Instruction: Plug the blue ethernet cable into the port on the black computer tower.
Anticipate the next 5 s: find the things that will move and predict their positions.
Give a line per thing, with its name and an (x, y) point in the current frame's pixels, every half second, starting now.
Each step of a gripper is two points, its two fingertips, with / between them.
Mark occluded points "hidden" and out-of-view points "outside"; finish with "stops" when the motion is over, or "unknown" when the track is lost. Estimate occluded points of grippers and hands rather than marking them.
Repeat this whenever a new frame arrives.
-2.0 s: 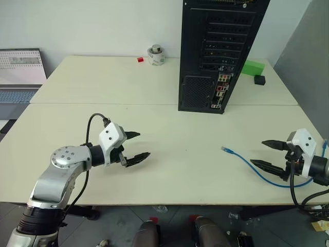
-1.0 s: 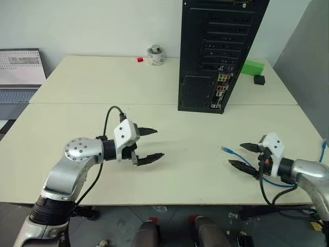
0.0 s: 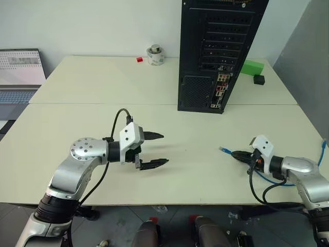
blue ethernet cable: (278, 173) (262, 169) (244, 167) (240, 167) (240, 164) (241, 160) (239, 159) (237, 160) (239, 160) (251, 153) (254, 150)
left gripper: (164, 136)/(169, 160) (170, 142)/(173, 161) (177, 148)/(178, 161) (178, 152)/(178, 156) (180, 145)/(180, 150) (181, 138)/(179, 143) (181, 134)/(179, 140) (181, 133)/(180, 138) (184, 134)/(184, 144) (162, 107)/(171, 121) (169, 95)/(178, 108)
right gripper: (231, 152)/(231, 155) (211, 151)/(211, 154) (190, 152)/(189, 155) (185, 152)/(185, 155) (191, 138)/(188, 153) (187, 133)/(180, 146) (184, 135)/(179, 144) (181, 135)/(180, 138) (183, 134)/(182, 137) (210, 104)/(209, 107) (219, 95)/(217, 98)

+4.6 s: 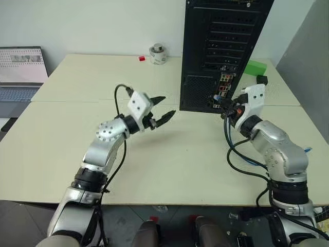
blue ethernet cable: (253, 151) (254, 150) (255, 148) (255, 146) (255, 146) (254, 146) (253, 145) (253, 144) (252, 144) (250, 143) (246, 142)
left gripper: (166, 97)/(176, 110) (170, 94)/(179, 108) (173, 92)/(182, 105) (175, 90)/(183, 103) (174, 90)/(182, 103) (173, 90)/(181, 103) (172, 90)/(181, 103) (172, 91)/(181, 103) (172, 91)/(181, 104) (173, 93)/(182, 106) (175, 97)/(184, 109)
right gripper: (218, 97)/(216, 100) (219, 94)/(218, 97) (220, 91)/(219, 94) (220, 88)/(220, 91) (220, 88)/(219, 91) (219, 88)/(219, 91) (219, 87)/(218, 90) (219, 86)/(218, 89) (218, 86)/(218, 89) (217, 85)/(217, 88) (215, 84)/(214, 87)

